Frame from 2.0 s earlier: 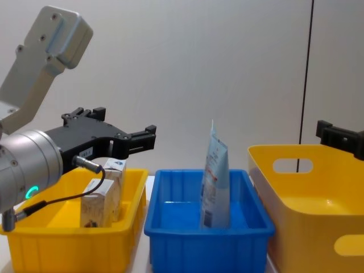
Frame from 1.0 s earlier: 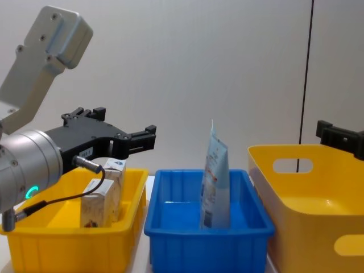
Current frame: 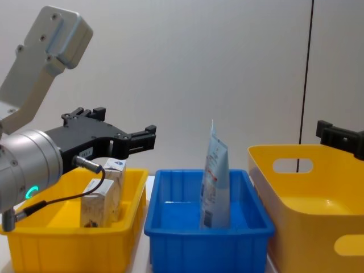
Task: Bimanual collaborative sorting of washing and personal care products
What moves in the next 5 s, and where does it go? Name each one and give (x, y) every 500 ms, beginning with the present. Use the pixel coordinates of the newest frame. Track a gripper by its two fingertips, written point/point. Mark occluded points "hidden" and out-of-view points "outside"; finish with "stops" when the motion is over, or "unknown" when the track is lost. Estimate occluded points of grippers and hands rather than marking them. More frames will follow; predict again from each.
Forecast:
left gripper: (101, 112)/(152, 133) (94, 126)/(145, 144) (87, 139)/(139, 156) (82, 150)/(134, 165) (75, 160)/(126, 173) (78, 169)/(127, 182) (78, 172)/(126, 185) (78, 177)/(125, 191) (78, 182)/(123, 196) (77, 189)/(123, 202) (78, 200)/(120, 211)

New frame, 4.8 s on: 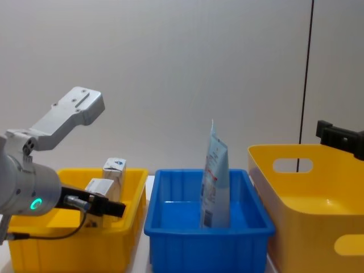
white floral tissue pack: (97, 210) (96, 210) (97, 210) (97, 210) (104, 189) (117, 171) (133, 155) (151, 144) (180, 155) (208, 166) (217, 172)
left gripper: (76, 197)/(122, 210) (81, 204)/(116, 214) (90, 208)/(110, 213) (90, 208)/(110, 213) (97, 183)/(116, 190) (108, 162)/(127, 171) (123, 144)/(141, 155) (140, 131)/(158, 144) (168, 138)/(185, 155) (196, 145)/(212, 167) (205, 149)/(221, 172)

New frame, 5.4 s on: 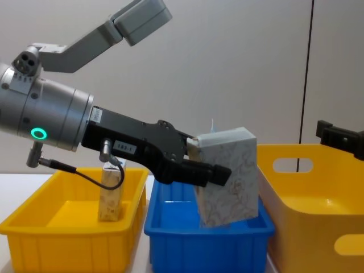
right gripper: (320, 128)/(363, 116) (320, 128)/(363, 116) (320, 128)/(363, 116) (314, 126)/(360, 113) (309, 129)/(348, 111) (306, 146)/(331, 117) (298, 179)/(310, 138) (279, 190)/(290, 145) (260, 197)/(271, 152) (242, 205)/(252, 161) (231, 208)/(241, 163)

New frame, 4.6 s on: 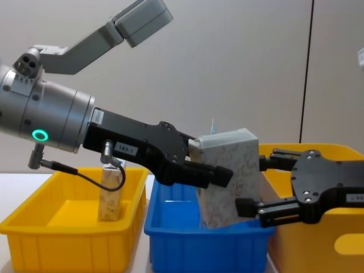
white floral tissue pack: (226, 178) (226, 178) (226, 178) (226, 179) (227, 181) (229, 179) (233, 174) (240, 168) (272, 158) (302, 134) (325, 112)
left gripper: (213, 154)/(230, 178) (213, 154)/(230, 178) (213, 154)/(230, 178) (213, 154)/(230, 179) (214, 154)/(231, 179) (214, 154)/(232, 182) (215, 153)/(233, 187) (216, 151)/(234, 191) (215, 151)/(233, 190) (198, 148)/(220, 180) (186, 149)/(213, 176)
right gripper: (238, 207)/(249, 163) (229, 208)/(240, 163) (221, 212)/(232, 166) (220, 210)/(229, 173) (220, 208)/(228, 178) (222, 204)/(228, 180) (226, 198)/(232, 175) (232, 192)/(239, 169) (258, 180)/(267, 160) (285, 155)/(296, 138) (306, 131)/(320, 119)

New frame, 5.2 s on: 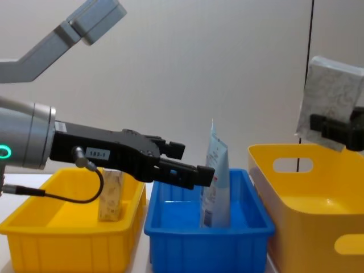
white floral tissue pack: (332, 104) (349, 97) (363, 113) (363, 124) (363, 125) (363, 149) (362, 177) (355, 217) (350, 226) stops
left gripper: (183, 151)/(212, 177) (168, 154)/(205, 179) (153, 152)/(191, 179) (146, 151)/(186, 179) stops
right gripper: (313, 122)/(328, 111) (330, 111)/(346, 103) (347, 125)/(363, 118) (353, 137)/(363, 131) (350, 140)/(363, 133) (350, 163)/(363, 156) (349, 179)/(363, 170) (342, 186)/(363, 172) (337, 189)/(363, 172) stops

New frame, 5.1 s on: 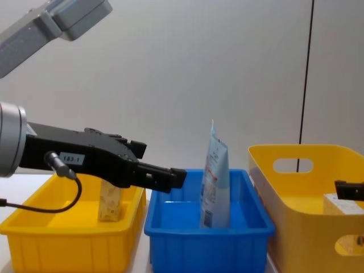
right gripper: (337, 189)/(363, 172) (327, 178)/(363, 164) (301, 161)/(341, 149) (275, 144)/(318, 133) (250, 149)/(288, 140) (233, 158)/(259, 150) (220, 168)/(248, 160) (215, 176)/(241, 169) (210, 177)/(235, 171) (207, 177)/(230, 172) (207, 178)/(226, 174)

